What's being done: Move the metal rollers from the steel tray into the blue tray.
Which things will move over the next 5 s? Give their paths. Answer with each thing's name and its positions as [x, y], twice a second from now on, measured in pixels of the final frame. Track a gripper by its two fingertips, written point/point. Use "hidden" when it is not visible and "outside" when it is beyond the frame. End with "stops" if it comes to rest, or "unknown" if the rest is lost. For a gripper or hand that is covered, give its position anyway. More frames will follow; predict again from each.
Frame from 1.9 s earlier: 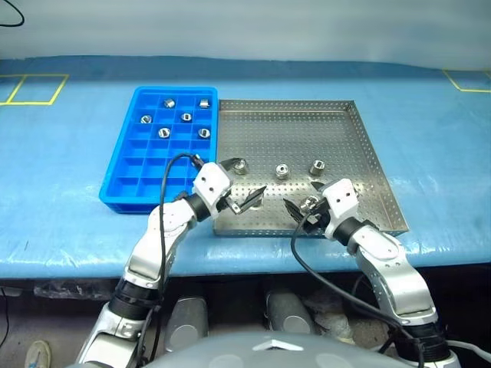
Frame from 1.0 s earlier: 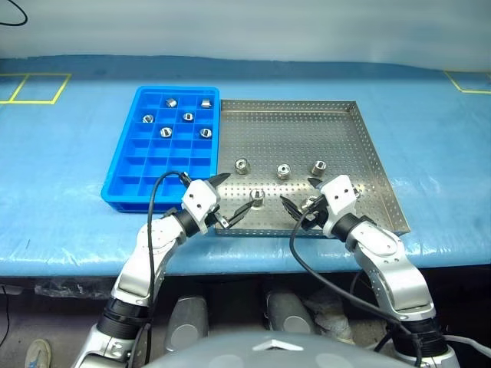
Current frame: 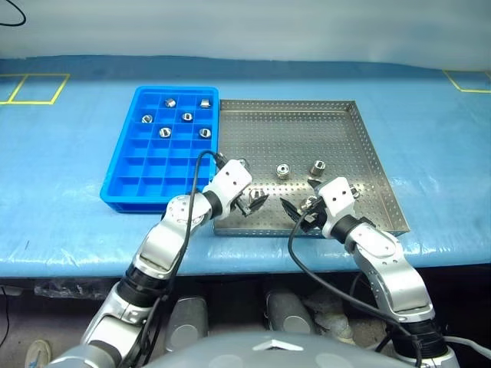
metal roller: [256, 197] [256, 197] [256, 197] [257, 197] [258, 195] [247, 174] [175, 160] [146, 169] [141, 172] [143, 165] [145, 147]
metal roller: [241, 166] [241, 166] [242, 166] [242, 166] [242, 166] hidden [249, 166] [252, 166] stops
metal roller: [282, 172] [282, 172] [283, 172] [283, 172] [284, 172] [283, 172] [290, 173] [294, 174] stops
metal roller: [351, 193] [351, 193] [351, 193] [351, 193] [351, 193] [351, 193] [356, 197] [360, 200] stops
metal roller: [318, 168] [318, 168] [318, 168] [318, 168] [318, 168] [318, 168] [325, 170] [329, 172] stops
blue compartment tray: [165, 147] [165, 147] [166, 147] [166, 147] [166, 147] [166, 147] [173, 145] [178, 144] [178, 143] [181, 139] [181, 136]
left gripper: [244, 166]/[269, 195] [247, 179]/[271, 205] [248, 181]/[272, 205] [247, 182]/[272, 204] [249, 185]/[269, 200] [242, 175]/[262, 186] [167, 164]/[186, 165] [137, 172]/[156, 170] [132, 175]/[151, 172] [134, 168]/[154, 165] [135, 150]/[157, 145]
right gripper: [280, 198]/[308, 180] [278, 200]/[306, 182] [278, 201]/[305, 183] [277, 201]/[305, 183] [276, 200]/[303, 182] [275, 199]/[302, 182] [264, 199]/[290, 180] [258, 199]/[283, 178] [253, 198]/[276, 175] stops

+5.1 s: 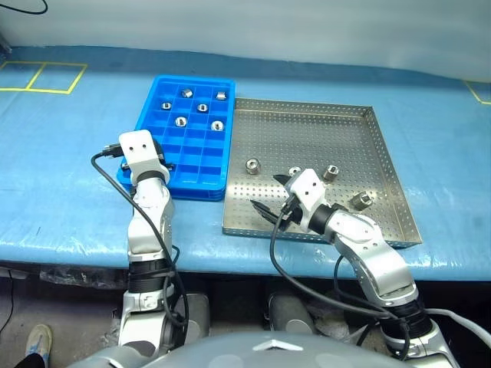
metal roller: [145, 143] [147, 137] [150, 137] [153, 137] [151, 139] [142, 142] [136, 144] [133, 145] stops
metal roller: [295, 174] [295, 174] [294, 174] [292, 174] [291, 173] [284, 171] [279, 170] stops
metal roller: [361, 201] [361, 201] [360, 200] [359, 200] [357, 199] [349, 194] [345, 191] stops
metal roller: [331, 173] [330, 172] [329, 172] [328, 172] [327, 171] [319, 168] [313, 166] stops
blue compartment tray: [181, 135] [180, 135] [179, 135] [178, 135] [177, 135] [167, 138] [161, 140] [157, 141] stops
left gripper: [136, 146]/[157, 141] [137, 138]/[158, 133] [140, 135]/[162, 131] [140, 133]/[164, 128] [210, 105]/[247, 115] [250, 125]/[288, 140] [226, 153]/[262, 161] [218, 158]/[253, 164] [217, 157]/[249, 161] [215, 155]/[245, 158] [214, 153]/[241, 155]
right gripper: [250, 200]/[273, 176] [250, 201]/[273, 177] [251, 202]/[274, 178] [251, 203]/[274, 179] [253, 200]/[277, 178] [257, 198]/[282, 177] [263, 198]/[291, 180] stops

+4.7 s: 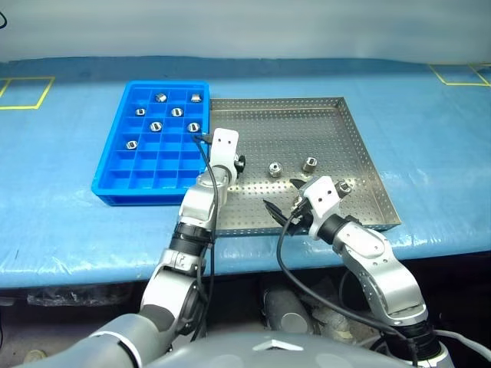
metal roller: [132, 145] [132, 145] [132, 145] [132, 146] [134, 145] [133, 145] [137, 143] [143, 140] [143, 140] [142, 141] [138, 143]
metal roller: [275, 169] [276, 170] [276, 170] [276, 170] [277, 170] [277, 170] [281, 171] [286, 172] [286, 172] [285, 171] [281, 170]
metal roller: [341, 189] [342, 189] [342, 189] [342, 189] [343, 190] [343, 190] [347, 192] stops
metal roller: [309, 165] [310, 165] [310, 165] [310, 165] [311, 166] [312, 166] [315, 167] [321, 169] [321, 169] [320, 168] [316, 167]
blue compartment tray: [156, 141] [157, 141] [157, 141] [157, 142] [158, 142] [158, 141] [162, 139] [169, 137] [169, 137] [167, 138] [163, 139]
left gripper: [214, 153]/[243, 156] [215, 152]/[240, 154] [213, 152]/[239, 153] [211, 152]/[237, 152] [216, 147]/[238, 146] [199, 143]/[220, 140] [150, 153]/[170, 146] [124, 165]/[142, 157] [136, 163]/[161, 156] [192, 142]/[230, 141] [245, 150]/[278, 160]
right gripper: [263, 199]/[289, 179] [263, 200]/[290, 180] [263, 200]/[289, 180] [262, 200]/[289, 180] [262, 201]/[289, 181] [262, 202]/[288, 182] [261, 202]/[286, 182] [259, 203]/[284, 182] [258, 201]/[284, 182] [262, 191]/[289, 174] [273, 180]/[304, 167]

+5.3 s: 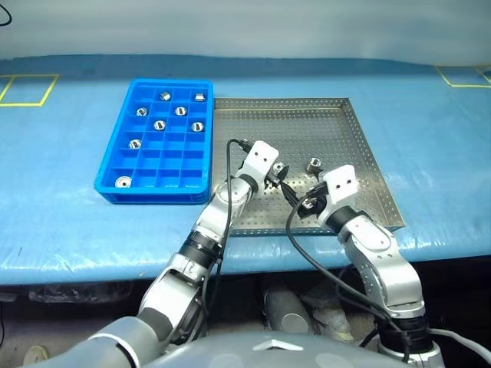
metal roller: [278, 169] [270, 168] [262, 167] hidden [156, 143] [155, 143] hidden [150, 160] [151, 160] [152, 159] [155, 159]
metal roller: [308, 203] [305, 203] [302, 203] [302, 202] hidden hidden hidden [309, 202] [311, 202] [304, 186] [256, 150]
left gripper: [259, 153]/[289, 166] [258, 155]/[283, 167] [253, 160]/[273, 168] [223, 156]/[242, 158] [170, 152]/[190, 149] [145, 153]/[169, 147] [164, 148]/[195, 147] [218, 132]/[251, 148] [228, 149]/[255, 174] [228, 146]/[256, 171] [192, 152]/[226, 164]
right gripper: [280, 181]/[313, 167] [278, 181]/[310, 168] [274, 183]/[306, 170] [269, 185]/[300, 171] [263, 187]/[292, 171] [261, 188]/[290, 173] [270, 191]/[298, 177] [292, 200]/[319, 189] [294, 200]/[317, 192] [286, 189]/[308, 179] [240, 152]/[261, 143]

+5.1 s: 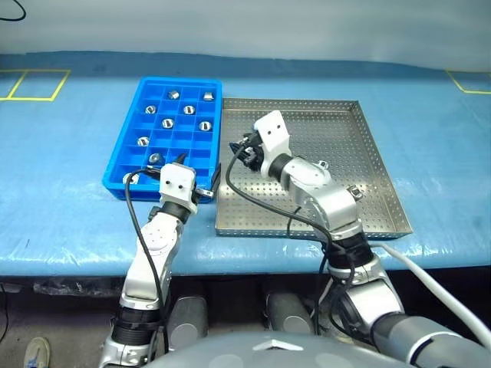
metal roller: [143, 142] [158, 136] [172, 133] [176, 132] [188, 129] [198, 127] [209, 125] [206, 125] [189, 130] [143, 143] [141, 144]
metal roller: [130, 179] [144, 173] [156, 168] [160, 166] [170, 163] [180, 160] [189, 157] [187, 158] [172, 163] [131, 180] [129, 181]
metal roller: [156, 159] [169, 154] [181, 151] [185, 149] [196, 147] [206, 145] [216, 143] [213, 144] [197, 147] [155, 160] [154, 161]
metal roller: [247, 143] [213, 138] [206, 138] [209, 127] [218, 127] [228, 127] [239, 128] [241, 133] [228, 135] [184, 143] [182, 143]
metal roller: [352, 194] [365, 203] [377, 212] [383, 218] [393, 226] [402, 234] [412, 241] [410, 239] [394, 225] [351, 195] [351, 193]
metal roller: [321, 168] [334, 174] [347, 181] [353, 185] [363, 190] [373, 196] [384, 202] [381, 200] [364, 190] [319, 168] [317, 167]
blue compartment tray: [168, 138] [183, 134] [196, 133] [202, 132] [213, 130] [224, 130] [234, 129] [232, 129] [214, 131] [168, 139] [166, 140]
left gripper: [185, 153]/[220, 163] [166, 162]/[204, 166] [158, 168]/[197, 171] [152, 176]/[192, 177] [150, 178]/[190, 178] [151, 179]/[191, 179] [153, 180]/[192, 181] [161, 171]/[199, 175] [189, 154]/[227, 163] [224, 144]/[258, 160] [228, 144]/[261, 161]
right gripper: [231, 145]/[252, 136] [203, 141]/[219, 132] [196, 140]/[213, 131] [199, 130]/[218, 120] [209, 130]/[227, 121] [219, 132]/[237, 122] [229, 133]/[247, 123] [236, 133]/[259, 120] [279, 124]/[305, 111] [342, 158]/[371, 160] [341, 190]/[366, 183]

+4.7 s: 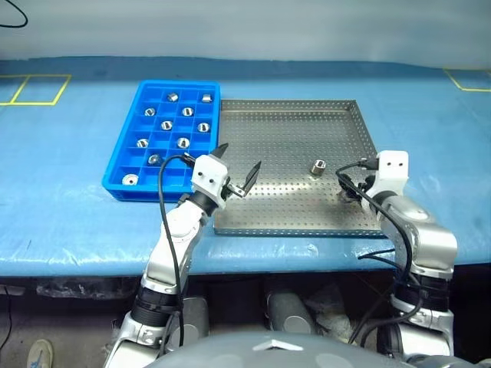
metal roller: [142, 143] [141, 144] [139, 144] [160, 136] [169, 134] [176, 133] [166, 135] [144, 142] [148, 141] [170, 134] [183, 131]
metal roller: [130, 180] [129, 181] [127, 182] [147, 173] [154, 170] [160, 167] [152, 171] [131, 180] [134, 178] [155, 170] [166, 165]
metal roller: [154, 160] [153, 161] [152, 161] [171, 154] [179, 152] [185, 150] [176, 153] [156, 159] [160, 158] [180, 152] [192, 149]
metal roller: [183, 143] [182, 143] [180, 143] [200, 139] [208, 138] [215, 137] [206, 139] [183, 143] [187, 142] [208, 139] [220, 137]
metal roller: [350, 194] [352, 192] [326, 141] [219, 149] [211, 157] [198, 173] [199, 173] [179, 179] [182, 177] [200, 172] [212, 171]
metal roller: [318, 168] [317, 167] [315, 167] [335, 175] [344, 179] [351, 183] hidden [322, 169] [266, 151] [232, 151] [236, 156]
blue compartment tray: [166, 140] [166, 140] [163, 140] [185, 135] [194, 134] [201, 133] [192, 134] [169, 138] [173, 137] [195, 134] [208, 132]
left gripper: [228, 143]/[261, 161] [228, 144]/[261, 162] [219, 150]/[252, 166] [180, 165]/[219, 173] [172, 170]/[211, 177] [166, 172]/[206, 179] [192, 153]/[229, 165] [238, 160]/[268, 185] [207, 162]/[241, 176] [183, 179]/[220, 186] [176, 184]/[214, 191]
right gripper: [340, 177]/[371, 178] [341, 199]/[364, 187] [314, 147]/[338, 140] [211, 157]/[230, 146] [205, 166]/[222, 153] [199, 176]/[219, 158] [275, 141]/[299, 134] [305, 168]/[330, 165] [252, 151]/[276, 144] [220, 154]/[241, 145] [218, 154]/[242, 144]

